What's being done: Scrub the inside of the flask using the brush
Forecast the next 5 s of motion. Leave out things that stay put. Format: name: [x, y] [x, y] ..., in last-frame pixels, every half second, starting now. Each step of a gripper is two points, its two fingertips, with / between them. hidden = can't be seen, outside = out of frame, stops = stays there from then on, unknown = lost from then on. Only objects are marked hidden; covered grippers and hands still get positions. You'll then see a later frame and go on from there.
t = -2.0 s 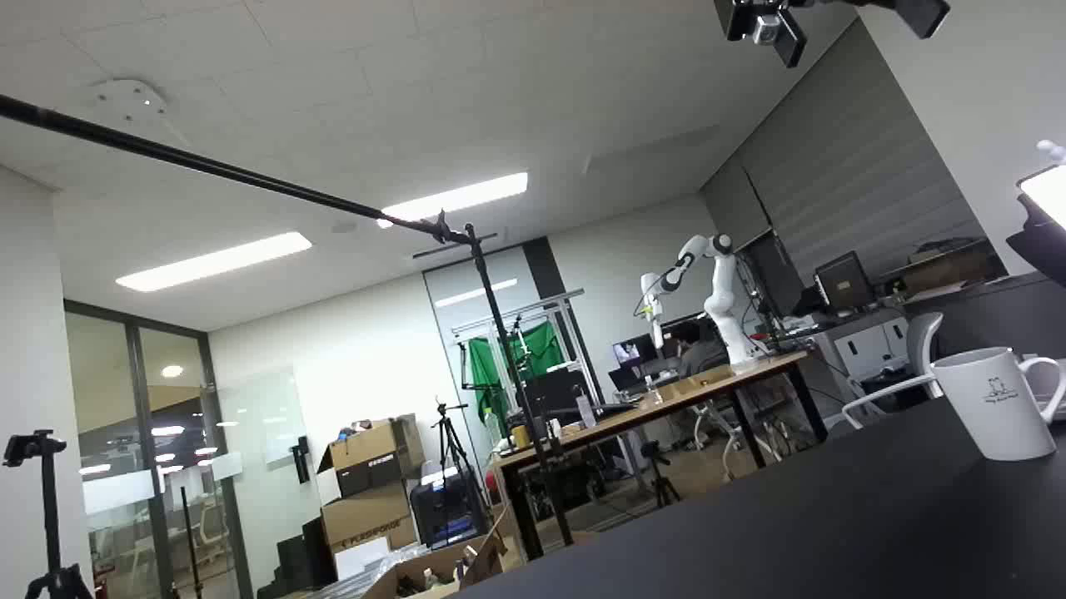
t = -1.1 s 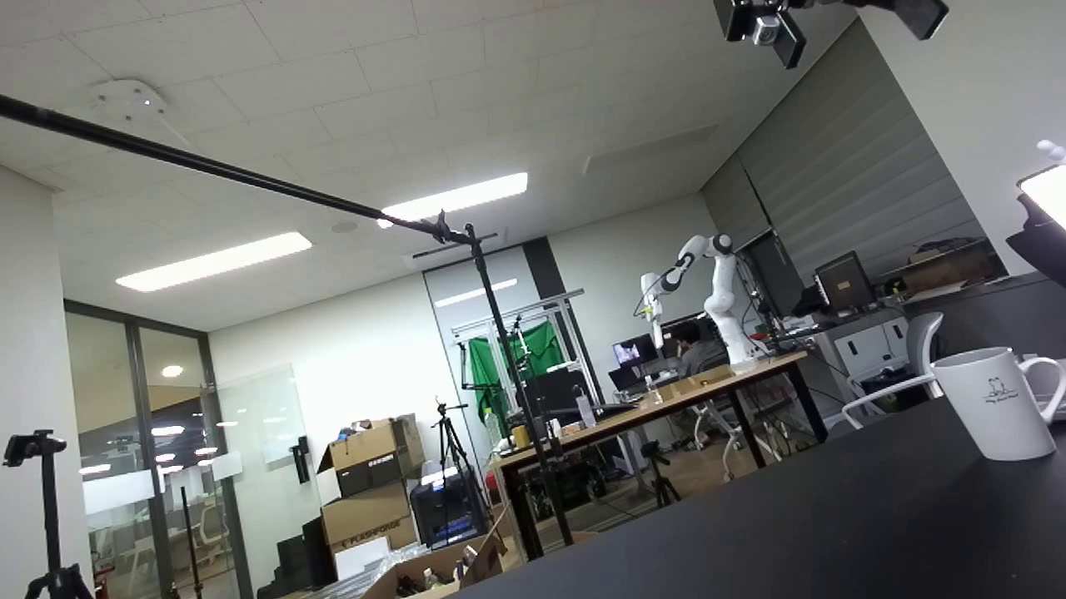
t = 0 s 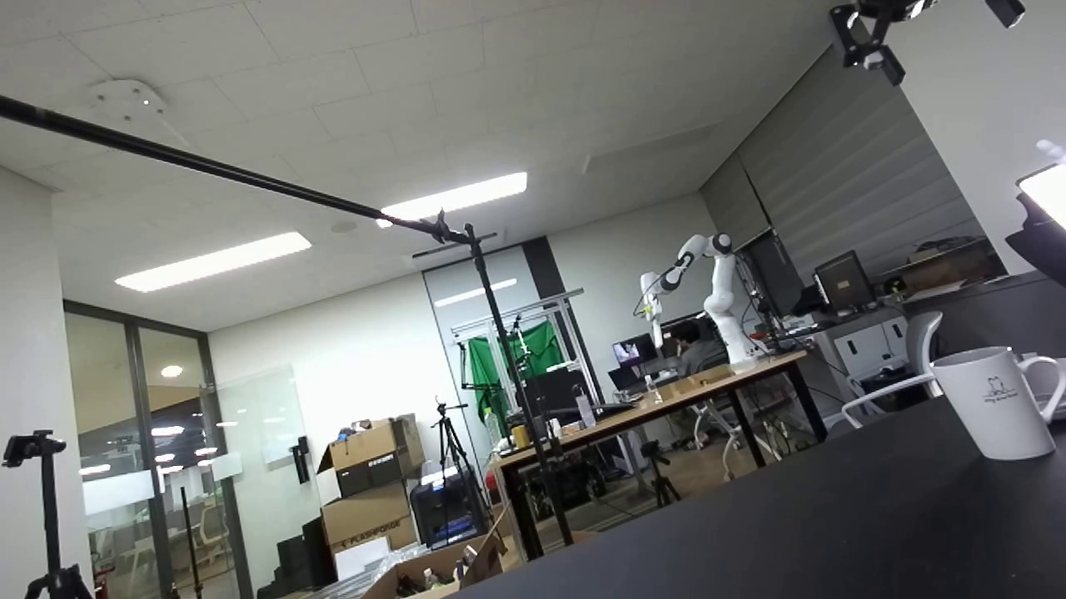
white bottle brush: [1063, 165] [1063, 165] [1063, 165] [1063, 165] [1063, 165] [1061, 157] [1060, 116] [1060, 72] [1059, 103] [1058, 142] [1060, 139]
gripper: [1012, 24]/[906, 79] [1060, 52]/[957, 119] outside/[981, 140] outside/[1012, 167] outside/[1060, 187] outside outside/[1064, 109] outside/[1046, 58] outside [1064, 131]/[1042, 140] [1050, 69]/[1026, 80]

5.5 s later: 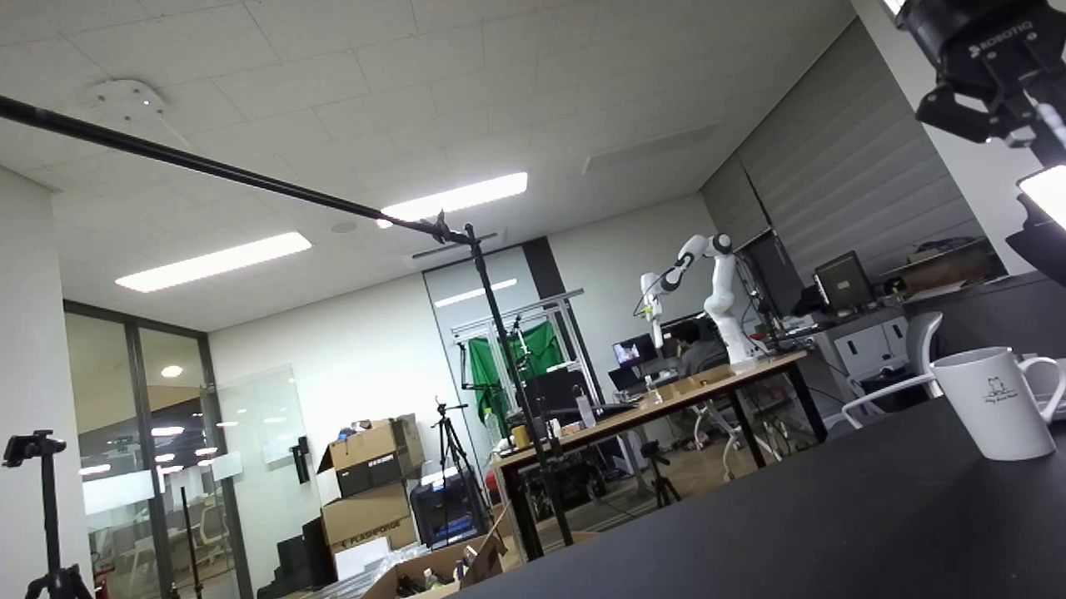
white bottle brush: [1061, 136] [1054, 125] [1049, 128] [1061, 158] [1058, 103] [1059, 117] [1060, 129] [1055, 127] [1059, 133] [1059, 106] [1055, 95]
gripper: outside/[1064, 165] [1047, 128]/[1024, 136] [1034, 77]/[1011, 87] outside/[1053, 179] outside/[1046, 105] outside outside [1038, 55]/[1017, 68] outside/[1058, 156] outside [1035, 37]/[1015, 49]

